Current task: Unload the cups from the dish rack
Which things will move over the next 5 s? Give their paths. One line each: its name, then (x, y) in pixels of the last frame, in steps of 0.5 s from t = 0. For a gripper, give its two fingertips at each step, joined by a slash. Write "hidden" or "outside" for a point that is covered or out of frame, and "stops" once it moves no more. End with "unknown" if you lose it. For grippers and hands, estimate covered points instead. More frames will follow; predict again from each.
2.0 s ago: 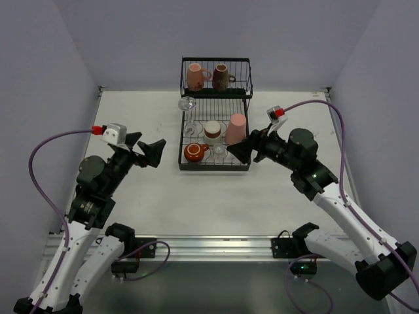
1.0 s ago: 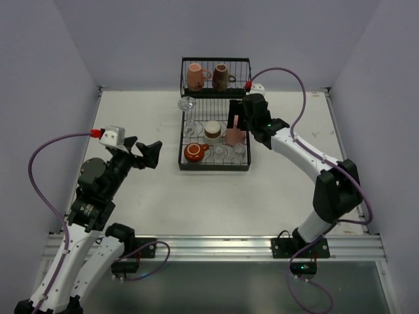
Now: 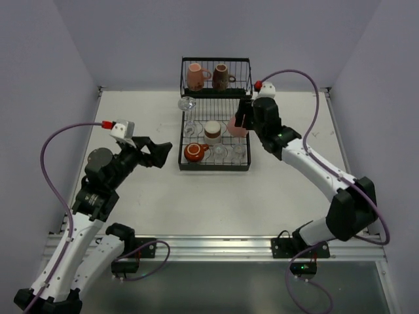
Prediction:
pink plastic tumbler: (238, 126) (238, 139) (243, 145) (238, 143) (204, 124) hidden (134, 139) (131, 144) (129, 144) stops
robot's left gripper: (149, 138)/(170, 144) (193, 144)/(200, 152) (220, 153)/(229, 159) (224, 147)/(226, 148) (194, 126)/(194, 126) (140, 115)/(140, 115) (143, 133)/(143, 133) (140, 139)/(141, 139) (133, 138)/(146, 138) (121, 127)/(145, 126) (128, 114)/(152, 112)
robot's right gripper: (238, 113)/(254, 114) (246, 134)/(256, 135) (257, 144)/(264, 144) (256, 148)/(261, 147) (250, 156)/(259, 155) (251, 158)/(265, 155) (241, 161)/(256, 159) (240, 161)/(256, 158) (237, 162)/(253, 160) (233, 160)/(248, 157) (223, 154)/(237, 152)

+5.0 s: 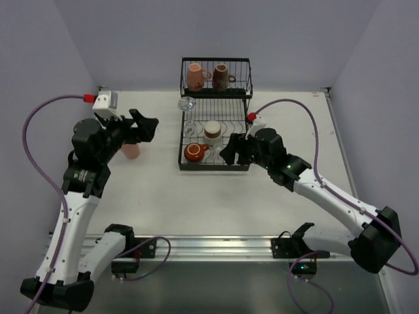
small clear glass: (219, 152) (219, 152) (219, 152) (221, 143) (219, 144) (211, 153) (202, 147) (163, 157) hidden (149, 167) (149, 167)
robot's left gripper: (135, 120)/(157, 120) (151, 152)/(169, 158) (153, 156)/(171, 161) (160, 155)/(175, 160) (189, 156)/(195, 161) (207, 158)/(209, 159) (200, 148)/(200, 148) (166, 161)/(166, 161) (160, 169)/(160, 169) (157, 169)/(158, 169) (152, 168)/(160, 168)
robot's right gripper: (222, 152)/(236, 150) (216, 146)/(229, 144) (213, 149)/(228, 146) (217, 147)/(228, 145) (222, 143)/(230, 140) (217, 156)/(223, 153) (215, 160)/(225, 157) (229, 164)/(246, 160) (233, 162)/(252, 160) (230, 159)/(250, 158) (225, 152)/(245, 150)

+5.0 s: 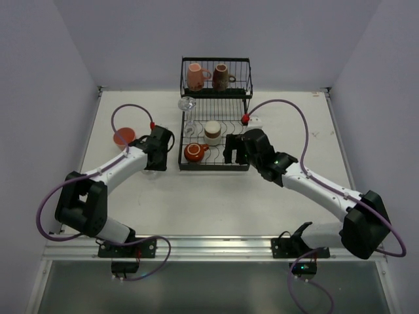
small clear glass: (238, 152) (238, 152) hidden (240, 143) (217, 157) (209, 161) (191, 145) hidden hidden hidden (150, 162)
robot's left gripper: (152, 168)/(160, 168) (144, 141)/(163, 141) (158, 154)/(174, 156) (171, 162)/(183, 165) (193, 166)/(200, 167) (202, 161)/(204, 162) (199, 153)/(199, 153) (157, 158)/(157, 158) (153, 166)/(153, 166) (152, 160)/(152, 160) (155, 164)/(155, 164)
robot's right gripper: (225, 152)/(245, 150) (229, 149)/(248, 148) (230, 149)/(246, 148) (236, 143)/(247, 143) (221, 155)/(226, 155) (215, 160)/(219, 160) (212, 163)/(218, 161) (224, 166)/(235, 162) (226, 168)/(238, 164) stops

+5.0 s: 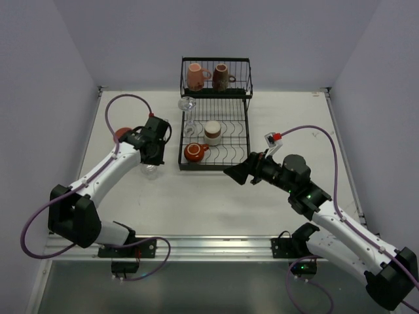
white cup with brown band: (213, 132) (213, 132) (213, 132) (213, 132) (213, 132) (213, 132) (215, 133) (222, 137) (222, 145) (218, 163) (208, 163)
robot's left gripper: (155, 163)/(155, 163) (153, 167)/(157, 168) (144, 160)/(161, 163) (139, 135)/(164, 136) (143, 145)/(166, 148) (145, 144)/(168, 148) (145, 143)/(168, 148) (149, 144)/(172, 149) (184, 153)/(195, 157) (207, 163)/(213, 165) (206, 162)/(206, 162)
robot's right gripper: (225, 169)/(238, 166) (223, 170)/(236, 167) (222, 167)/(237, 165) (219, 145)/(238, 143) (206, 131)/(226, 127) (201, 125)/(221, 122) (206, 129)/(224, 126) (212, 133)/(227, 131) (221, 142)/(233, 141) (220, 161)/(226, 159) (219, 165)/(224, 164)

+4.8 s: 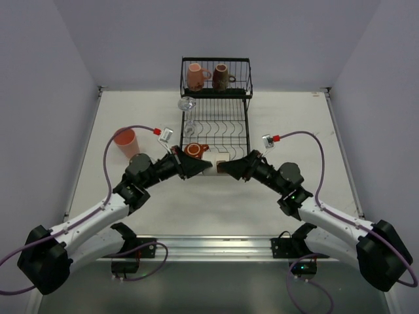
white cup with brown band: (215, 164) (196, 162) (175, 189) (171, 192) stops
round red-orange mug: (195, 152) (195, 152) (195, 152) (195, 152) (195, 152) (195, 152) (195, 152) (195, 152) (195, 152) (203, 154) (220, 149)
robot's left gripper: (210, 163)/(210, 163) (196, 163)/(196, 163) (180, 191)/(181, 191) (177, 193)/(178, 194) (171, 190)/(182, 196) (168, 158)/(192, 164) (148, 154)/(175, 159) (147, 155)/(173, 160) (147, 155)/(174, 160) (153, 155)/(178, 161) (182, 153)/(200, 157)
robot's right gripper: (219, 164)/(223, 163) (226, 169)/(236, 165) (232, 168)/(248, 166) (231, 169)/(247, 167) (229, 167)/(246, 165) (216, 159)/(232, 159) (191, 151)/(211, 148) (184, 153)/(205, 149) (186, 153)/(207, 150) (196, 156)/(215, 152) (211, 149)/(228, 147)

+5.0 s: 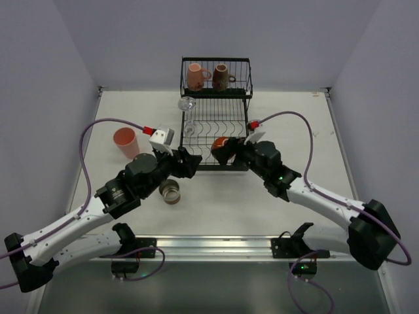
round red-orange mug: (222, 148) (232, 156) (232, 157) (223, 157) (219, 172) hidden (208, 199) stops
robot's left gripper: (185, 152)/(201, 157) (222, 165)/(226, 167) (233, 165)/(235, 167) (230, 165)/(230, 166) (228, 169)/(228, 169) (215, 202)/(215, 202) (214, 208)/(215, 209) (210, 202)/(217, 208) (207, 178)/(225, 191) (166, 142)/(192, 150) (149, 145)/(176, 152)
robot's right gripper: (214, 149)/(230, 147) (229, 155)/(234, 158) (231, 156)/(232, 161) (231, 157)/(232, 162) (244, 161)/(255, 164) (264, 164)/(280, 168) (265, 164)/(282, 169) (266, 162)/(284, 166) (265, 152)/(283, 154) (242, 104)/(259, 104) (215, 64)/(238, 61)

